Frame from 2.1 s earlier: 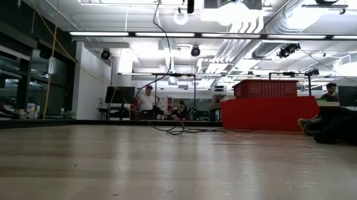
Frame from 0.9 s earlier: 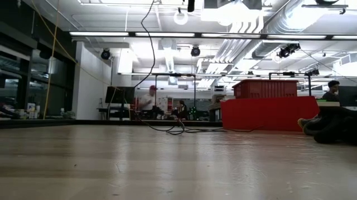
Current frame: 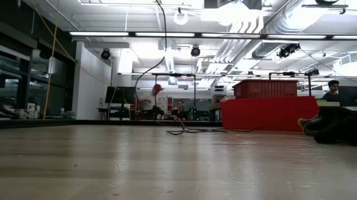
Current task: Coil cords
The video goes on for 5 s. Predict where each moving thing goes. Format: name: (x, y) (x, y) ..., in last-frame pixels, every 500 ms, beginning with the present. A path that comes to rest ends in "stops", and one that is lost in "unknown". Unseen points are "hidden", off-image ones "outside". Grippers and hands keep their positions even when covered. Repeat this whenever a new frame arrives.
black cord: (173, 98) (172, 98) (167, 97) (168, 96) (168, 96) (168, 96) (167, 95) (165, 96) (167, 97) stops

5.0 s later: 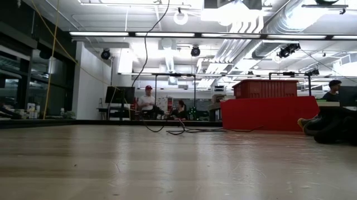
black cord: (169, 98) (172, 98) (174, 97) (176, 97) (176, 97) (175, 96) (174, 95) (173, 94) stops

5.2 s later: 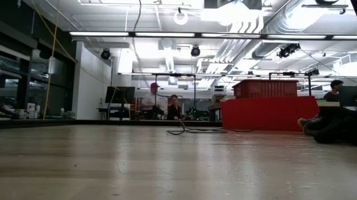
black cord: (171, 92) (171, 91) (172, 91) (172, 91) (174, 91) (178, 92) (182, 92) (185, 93) (188, 93) stops

